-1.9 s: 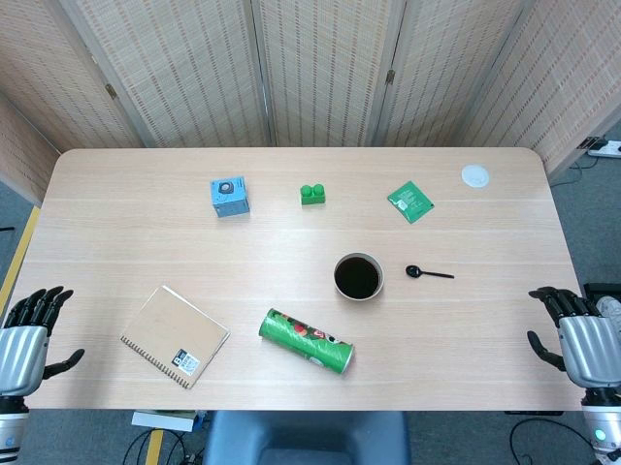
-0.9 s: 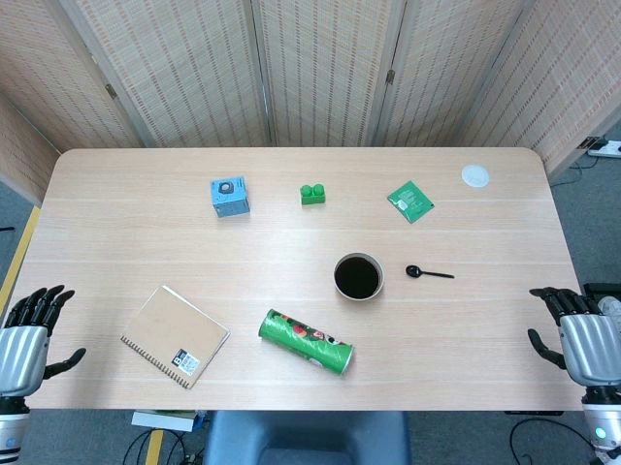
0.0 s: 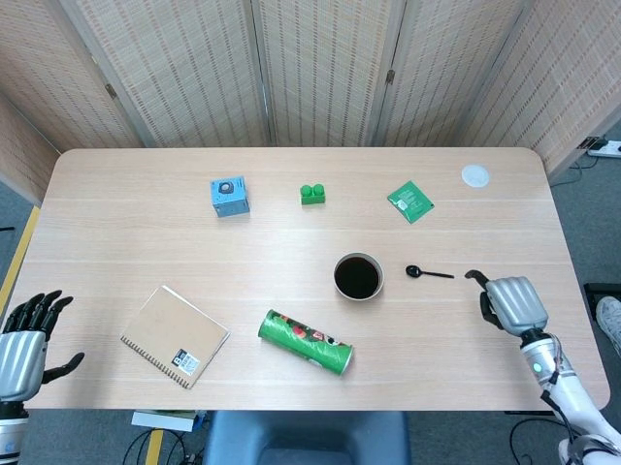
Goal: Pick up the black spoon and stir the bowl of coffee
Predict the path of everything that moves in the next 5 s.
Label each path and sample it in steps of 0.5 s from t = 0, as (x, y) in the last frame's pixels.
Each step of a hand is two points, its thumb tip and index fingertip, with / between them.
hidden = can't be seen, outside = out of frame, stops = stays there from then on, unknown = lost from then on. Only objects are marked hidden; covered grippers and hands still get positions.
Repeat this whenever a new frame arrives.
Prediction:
black spoon: (427, 273) (427, 273) (427, 273) (424, 272) (416, 267) (434, 275) (440, 279) (435, 288) (431, 301) (432, 307) (433, 309)
left robot hand: (83, 355)/(73, 298) (78, 357)/(65, 302) (76, 359)/(63, 303) (74, 360)/(62, 304) (76, 361)/(63, 306) stops
right robot hand: (483, 294)/(466, 276) (444, 282)/(428, 269) (432, 279)/(417, 270) (423, 279)/(409, 271) (420, 286)/(406, 277) (443, 295)/(428, 287) (442, 299)/(430, 289) (445, 307)/(431, 296) (458, 306)/(444, 297) (452, 300)/(434, 284) (441, 299)/(420, 282)

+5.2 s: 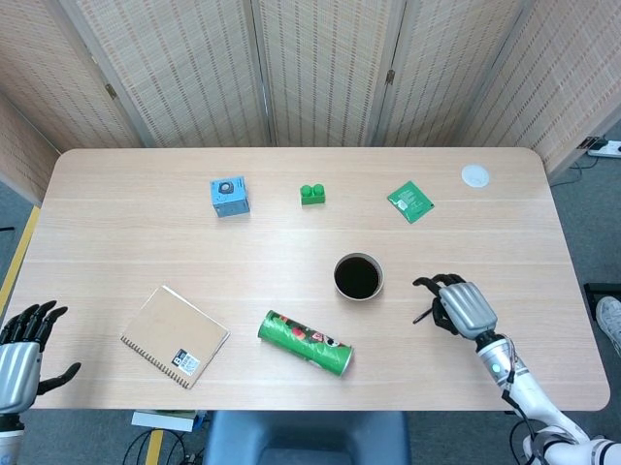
black spoon: (433, 309) (433, 309) (433, 309) (433, 309) (433, 309) (433, 309) (433, 309) (434, 310) (434, 309) (438, 302) (420, 284)
right robot hand: (436, 300)/(413, 284) (417, 333)/(409, 273) (439, 330)/(418, 285) (436, 325)/(424, 302) (431, 327)/(420, 307) (427, 326)/(418, 308) (425, 323)/(418, 309) (423, 320)/(418, 311) (421, 318)/(418, 310) (426, 309)/(424, 302) (407, 291)/(406, 283)

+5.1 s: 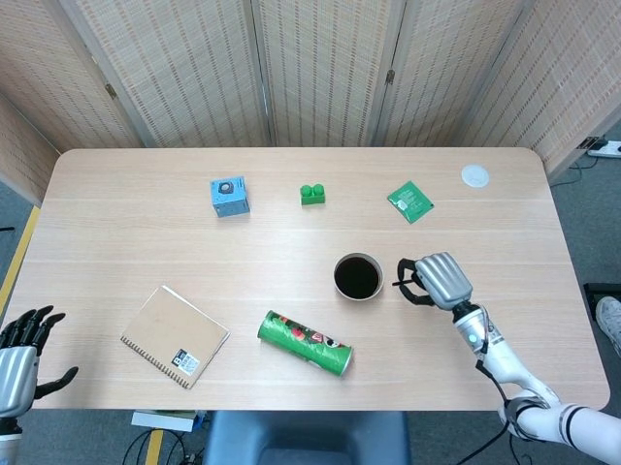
black spoon: (415, 280) (370, 275) (350, 271) (344, 273) (352, 275) (351, 274) (353, 279) (364, 276) (356, 271) (356, 281) (362, 285)
left robot hand: (78, 367)/(65, 315) (72, 368)/(57, 315) (67, 369)/(52, 317) (65, 371)/(48, 319) (67, 372)/(51, 319) stops
right robot hand: (402, 287)/(401, 279) (355, 279)/(354, 271) (335, 270)/(335, 262) (327, 271)/(327, 264) (337, 275)/(337, 268) (336, 272)/(336, 266) (338, 284)/(337, 274) (352, 282)/(351, 270) (341, 270)/(341, 263) (343, 288)/(342, 277) (353, 294)/(357, 284)

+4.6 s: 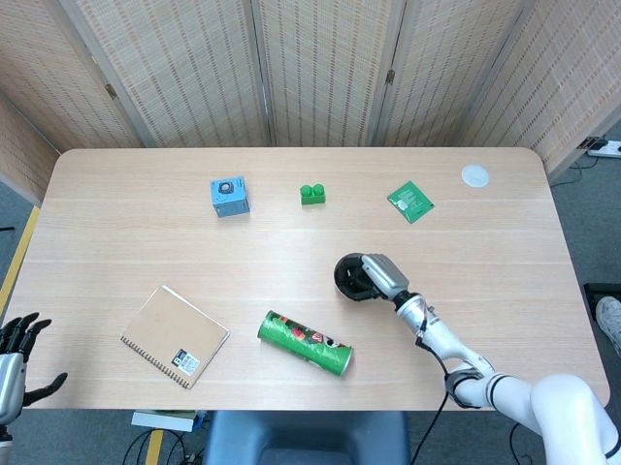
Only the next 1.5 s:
left robot hand: (67, 374)/(51, 321) (69, 372)/(54, 320) (74, 366)/(60, 313) (79, 361)/(65, 308)
right robot hand: (348, 294)/(346, 281) (354, 294)/(360, 285) (394, 288)/(391, 263) (425, 284)/(415, 245)

